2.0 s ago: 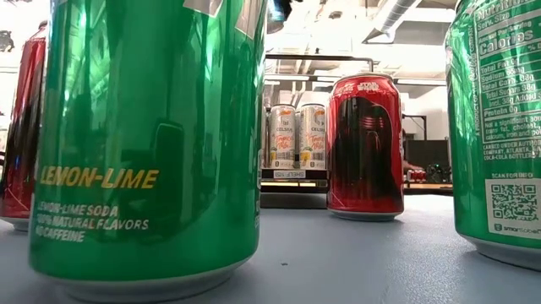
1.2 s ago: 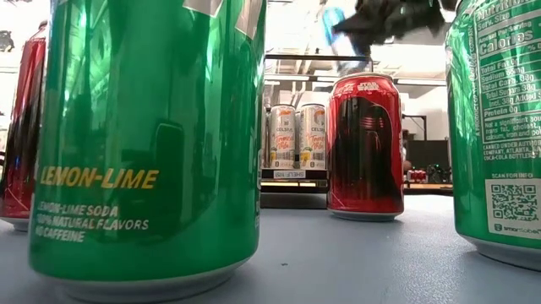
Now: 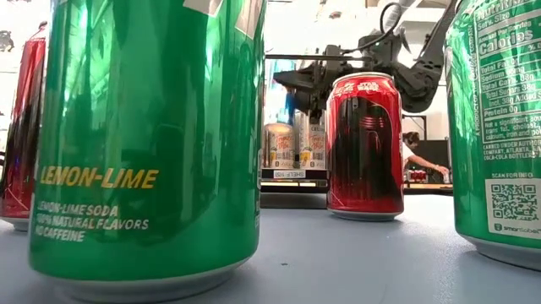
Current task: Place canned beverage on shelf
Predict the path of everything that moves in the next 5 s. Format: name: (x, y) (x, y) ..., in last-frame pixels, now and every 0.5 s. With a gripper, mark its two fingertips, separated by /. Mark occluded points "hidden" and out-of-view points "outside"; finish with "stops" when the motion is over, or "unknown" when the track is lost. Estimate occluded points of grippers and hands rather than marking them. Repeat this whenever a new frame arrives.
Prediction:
blue and silver Red Bull can: (280, 95) (279, 110) (278, 125) (278, 129) (278, 131) (278, 132) (278, 132) (278, 132) (269, 134) (262, 135) (260, 135)
robot's right gripper: (276, 78)/(275, 92) (275, 104)/(276, 114) (272, 114)/(273, 122) (270, 121)/(272, 130) (270, 124)/(273, 136) (272, 128)/(276, 138) (296, 111)/(301, 119) (294, 137)/(294, 138) (281, 148)/(281, 148) (272, 148)/(272, 148) (269, 142)/(269, 142)

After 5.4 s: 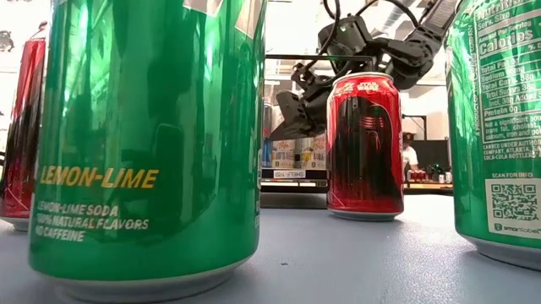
robot's right gripper: (273, 137)/(273, 137) (273, 132)/(273, 132) (273, 131)/(273, 131) (270, 129)/(270, 129) (269, 129)/(269, 129) (261, 123)/(261, 123) (265, 121)/(265, 121) (261, 113)/(261, 113) (252, 114)/(252, 114) (260, 123)/(260, 123) (262, 105)/(262, 105)

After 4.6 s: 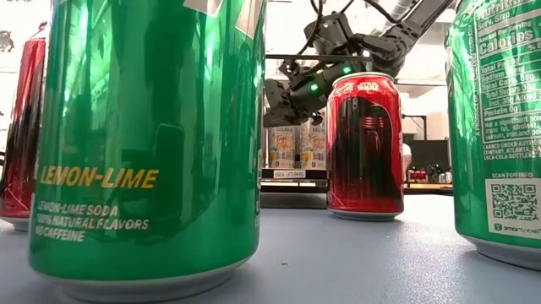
robot's right gripper: (260, 124)/(260, 124) (265, 86)/(265, 86) outside outside outside outside outside outside outside outside outside/(521, 46)

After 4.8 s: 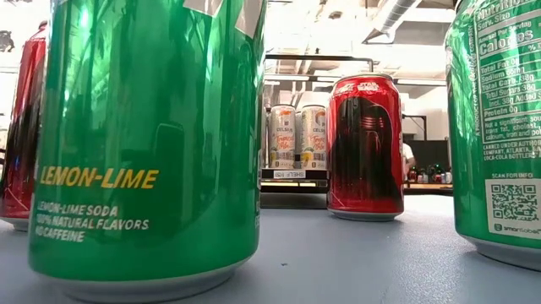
robot's right gripper: outside outside/(511, 3) outside/(532, 12) outside outside outside/(537, 27) outside outside outside/(530, 32) outside outside

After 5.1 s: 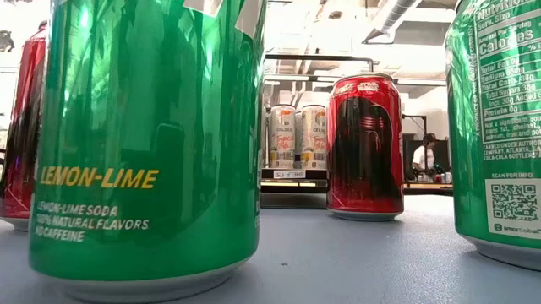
blue and silver Red Bull can: hidden hidden hidden hidden (418, 82) (354, 101) (290, 121) (296, 133) (292, 134) stops
robot's right gripper: outside outside/(506, 67) outside/(504, 65) outside/(510, 30) (415, 34)/(420, 44) (351, 86)/(369, 89) (290, 95)/(308, 97) (293, 110)/(311, 111) (285, 110)/(305, 112) (282, 105)/(304, 111) (298, 74)/(293, 77)

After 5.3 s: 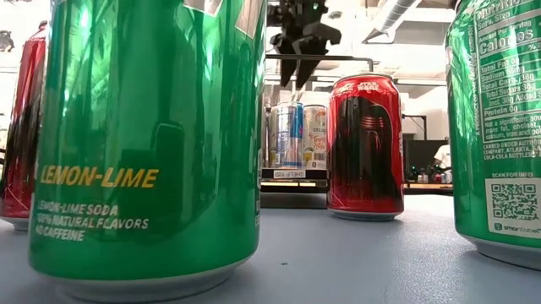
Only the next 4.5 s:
blue and silver Red Bull can: (290, 135) (290, 135) (285, 135) (280, 135) stops
robot's right gripper: (298, 88)/(285, 87) (298, 95)/(286, 96) (293, 92)/(280, 94) (289, 111)/(277, 110) (288, 110)/(280, 110) (282, 105)/(275, 105) (275, 105)/(267, 104) (280, 110)/(273, 110) (280, 110)/(276, 110) (281, 111)/(280, 110)

